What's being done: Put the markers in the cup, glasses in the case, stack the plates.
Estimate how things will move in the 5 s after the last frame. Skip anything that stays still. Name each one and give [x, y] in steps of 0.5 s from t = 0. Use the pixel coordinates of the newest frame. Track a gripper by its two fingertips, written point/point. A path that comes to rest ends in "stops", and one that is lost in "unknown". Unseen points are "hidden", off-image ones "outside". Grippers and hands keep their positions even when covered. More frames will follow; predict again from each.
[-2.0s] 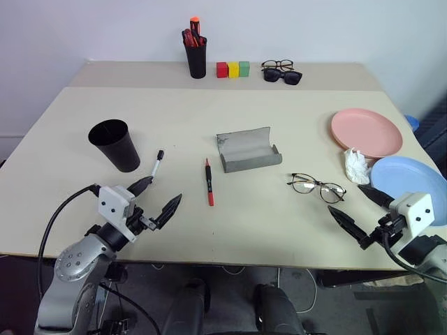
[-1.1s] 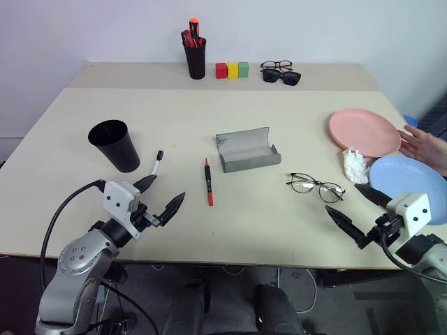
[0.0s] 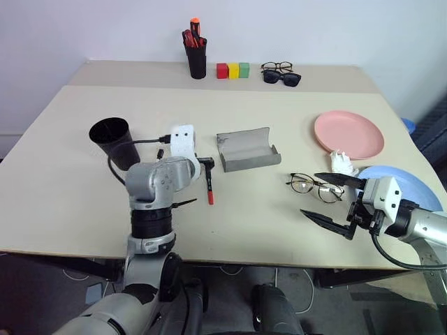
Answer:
red and black marker: [209, 182] [201, 163] [194, 143] [138, 69] [89, 81] [92, 97] [102, 107] [107, 134] [108, 137] stops
white marker with black cap: [155, 165] hidden hidden hidden [155, 165] [155, 165] [155, 165] hidden [155, 165] [150, 167] [175, 161]
left gripper: [182, 167]/[211, 166] [187, 143]/[207, 143] [193, 119]/[203, 120] [134, 42]/[145, 43] [73, 55]/[84, 54] [77, 71]/[88, 70] [86, 82]/[98, 82] [131, 113]/[160, 114] [134, 155]/[163, 155] [147, 158]/[154, 158] [184, 148]/[191, 151]
right gripper: [300, 209]/[314, 174] [296, 204]/[311, 170] [293, 199]/[308, 165] [287, 187]/[303, 153] [270, 173]/[285, 138] [257, 164]/[271, 128] [253, 161]/[267, 124] [252, 160]/[266, 124] [253, 163]/[269, 128] [256, 164]/[272, 131] [261, 163]/[278, 131]

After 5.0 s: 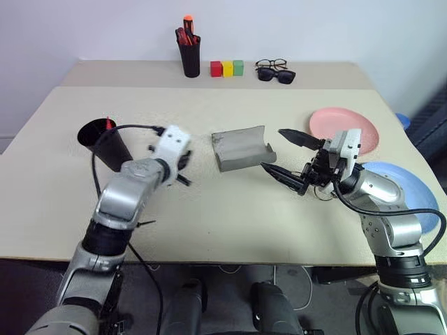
white marker with black cap: [175, 161] [167, 110] [98, 100] [104, 117] [114, 142] stops
gray glasses case: [247, 150] [247, 150] [247, 150] [247, 150] [247, 150] [241, 149] [246, 153] [229, 172] [257, 181] [245, 179] [241, 181]
left gripper: [184, 148]/[191, 151] [170, 93]/[178, 93] [86, 84]/[96, 84] [88, 97]/[103, 97] [168, 100]/[201, 104] [231, 149]/[243, 168] [238, 164]/[244, 173] [219, 186]/[223, 195] [247, 195]/[251, 204] [235, 193]/[240, 202] [231, 194]/[236, 206]
right gripper: [261, 163]/[278, 131] [259, 159]/[276, 125] [248, 151]/[264, 117] [247, 155]/[261, 120] [268, 156]/[288, 125] [292, 163]/[320, 134] [296, 164]/[328, 136] [295, 163]/[326, 135] [302, 175]/[332, 148] [328, 220]/[356, 192] [342, 242]/[369, 213]

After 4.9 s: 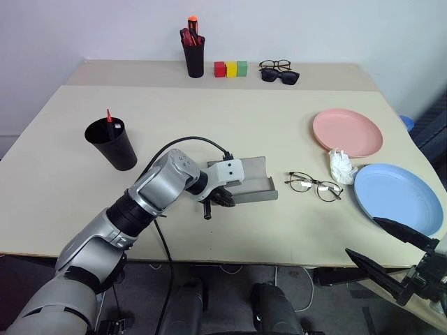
thin-framed eyeglasses: [314, 187] [314, 187] [314, 187] [314, 187] [311, 185] [311, 184] [311, 183] [314, 182] [285, 149] [245, 160] [236, 178]
left gripper: [230, 196]/[235, 205] [234, 184]/[238, 210] [227, 185]/[230, 216] [221, 185]/[225, 220] [206, 194]/[209, 229] [202, 196]/[206, 230] [202, 196]/[206, 229] [200, 198]/[205, 231] [204, 200]/[209, 233] [194, 204]/[201, 235] [189, 202]/[197, 233]
right gripper: [345, 249]/[373, 218] [328, 215]/[353, 190] [318, 201]/[340, 180] [312, 192]/[329, 175] [307, 189]/[324, 173] [306, 188]/[322, 172] [307, 185]/[318, 172] [312, 179]/[315, 175] [285, 146]/[288, 142] [245, 158]/[248, 153] [238, 175]/[241, 171]

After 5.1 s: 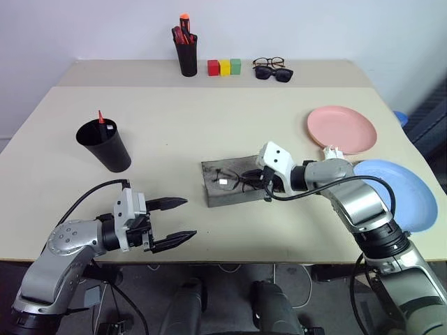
gray glasses case: [240, 181] [240, 181] [240, 181] [244, 191] [245, 192] [244, 193] stops
thin-framed eyeglasses: [236, 182] [241, 189] [239, 189] [240, 191] hidden hidden hidden hidden hidden hidden hidden
blue plate: [397, 198] [397, 198] [397, 198] [397, 198] [397, 198] [398, 194] [402, 174] [406, 154] [376, 134] [347, 128] [343, 128]
left gripper: [188, 201]/[197, 232] [173, 145]/[189, 169] [203, 122]/[205, 125] [229, 172]/[230, 176] [253, 179]/[254, 183] [278, 180]/[279, 189] [279, 173]/[282, 193] [280, 167]/[285, 197] [274, 165]/[283, 197] [266, 164]/[279, 194] [266, 164]/[280, 193]
right gripper: [239, 179]/[242, 174] [266, 193]/[275, 162] [314, 232]/[333, 203] [312, 221]/[337, 195] [335, 211]/[364, 193] [355, 205]/[382, 193] [360, 185]/[380, 176] [364, 166]/[378, 158] [347, 154]/[361, 146] [334, 159]/[354, 149] [321, 170]/[347, 158]

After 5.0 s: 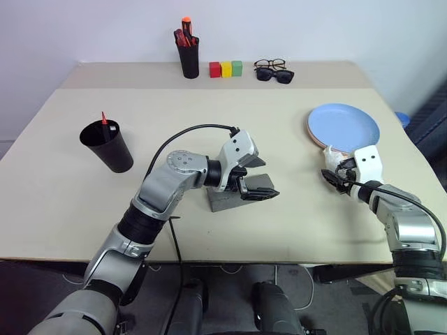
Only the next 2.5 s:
crumpled white tissue: [337, 165] [336, 164] [329, 145] [335, 129] stops
left gripper: [266, 164]/[280, 193] [262, 164]/[275, 192] [247, 157]/[264, 183] [222, 145]/[244, 168] [171, 165]/[198, 181] [155, 178]/[183, 195]
right gripper: [321, 170]/[347, 158] [329, 169]/[340, 164] [319, 147]/[329, 141] [319, 123]/[334, 112] [334, 175]/[350, 164] [336, 201]/[361, 185]

